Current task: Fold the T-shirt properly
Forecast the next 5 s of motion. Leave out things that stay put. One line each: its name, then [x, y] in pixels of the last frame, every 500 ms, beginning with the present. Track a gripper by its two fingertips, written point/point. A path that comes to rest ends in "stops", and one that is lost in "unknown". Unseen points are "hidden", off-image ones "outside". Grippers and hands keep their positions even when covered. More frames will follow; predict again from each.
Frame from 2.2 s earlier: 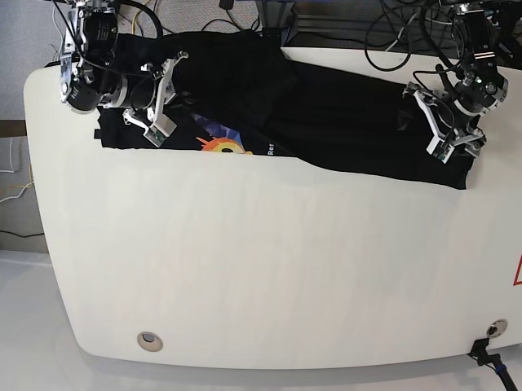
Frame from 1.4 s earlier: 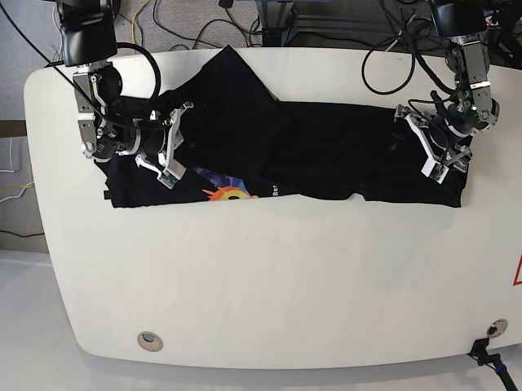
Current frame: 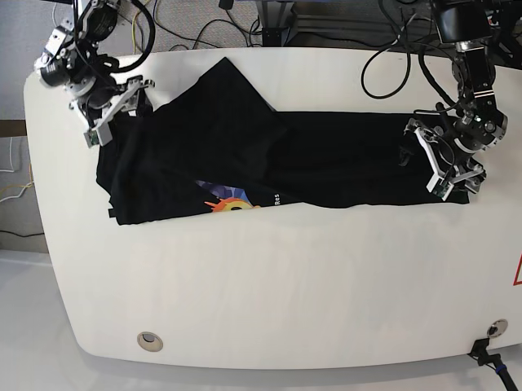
black printed T-shirt: [271, 155] [271, 155] [271, 155] [272, 157] [273, 161] [275, 163] [276, 164] [276, 164] [276, 165] stops
robot's left gripper: [441, 193]/[401, 169] [441, 192]/[401, 168] [440, 191]/[401, 167] [440, 190]/[401, 166] [440, 190]/[401, 166] [440, 187]/[400, 163] [440, 186]/[400, 163] [439, 190]/[400, 168] [459, 190]/[419, 173] [497, 169]/[458, 165] [465, 168]/[427, 166]
robot's right gripper: [147, 126]/[128, 129] [186, 90]/[168, 91] [211, 85]/[193, 88] [219, 86]/[201, 87] [221, 98]/[220, 99] [218, 174]/[217, 174] [213, 181]/[189, 182] [206, 202]/[179, 206] [199, 177]/[194, 177] [199, 178]/[198, 178] [199, 178]/[199, 178]

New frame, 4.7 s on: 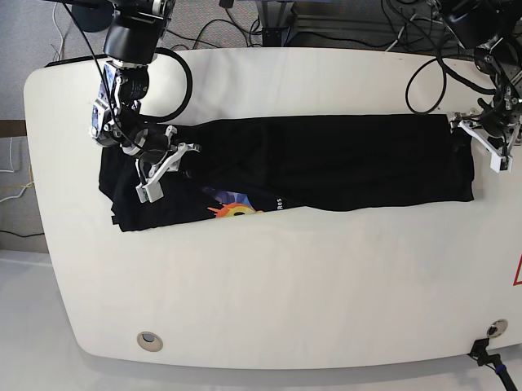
black printed T-shirt: [278, 167] [273, 169] [249, 172] [230, 172] [231, 173] [231, 173] [231, 172] [232, 171] stops
robot's left gripper: [487, 154]/[450, 153] [441, 171]/[423, 168] [372, 195]/[369, 193] [310, 179]/[306, 177] [295, 187]/[291, 185] [286, 188]/[283, 185] [281, 212]/[250, 187] [306, 229]/[274, 199] [344, 189]/[316, 164] [341, 189]/[313, 167] [345, 186]/[317, 162]
robot's right gripper: [199, 177]/[198, 177] [199, 178]/[199, 178] [202, 178]/[201, 178] [206, 178]/[206, 178] [211, 178]/[210, 178] [211, 178]/[210, 178] [211, 178]/[211, 178] [211, 178]/[211, 178] [211, 179]/[211, 179] [182, 227]/[162, 229] [115, 200]/[95, 189]

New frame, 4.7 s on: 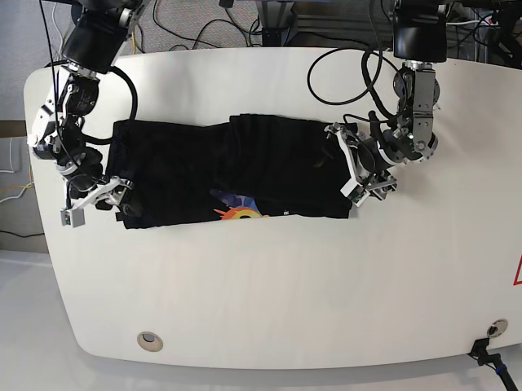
black printed T-shirt: [233, 169] [235, 168] [237, 167] [231, 166] [244, 163] [261, 159] [274, 160] [275, 165] [279, 164] [277, 156] [273, 152]
robot's left gripper: [343, 189]/[315, 166] [345, 185]/[317, 162] [346, 185]/[318, 162] [335, 185]/[307, 162] [326, 184]/[297, 161] [310, 182]/[282, 160] [332, 195]/[302, 167] [355, 176]/[326, 152] [346, 177]/[316, 154] [393, 197]/[361, 171] [341, 191]/[310, 160]
robot's right gripper: [140, 219]/[116, 214] [117, 199]/[97, 189] [167, 199]/[153, 194] [151, 208]/[147, 208] [250, 181]/[247, 181] [290, 179]/[287, 180] [291, 184]/[288, 184] [291, 188]/[287, 189] [323, 177]/[298, 182] [330, 201]/[303, 209] [276, 232]/[250, 234]

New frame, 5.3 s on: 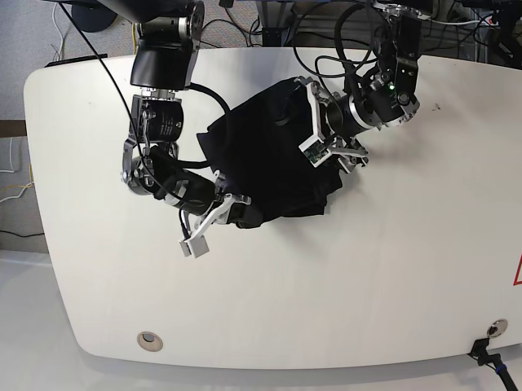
black printed T-shirt: [272, 152] [273, 162] [280, 168] [286, 168] [287, 170] [285, 175] stops
robot's left gripper: [305, 161]/[278, 128] [326, 179]/[301, 150] [339, 230]/[313, 205] [352, 186]/[325, 157] [353, 185]/[326, 159] [388, 205]/[357, 180] [414, 132]/[379, 108] [408, 31]/[371, 14] [387, 15]/[357, 2] [354, 1]/outside unknown
robot's right gripper: [257, 230]/[253, 230] [239, 211]/[239, 211] [247, 173]/[246, 173] [246, 217]/[245, 217] [239, 197]/[239, 197] [226, 222]/[226, 222] [189, 143]/[188, 143] [185, 38]/[185, 39] outside outside unknown

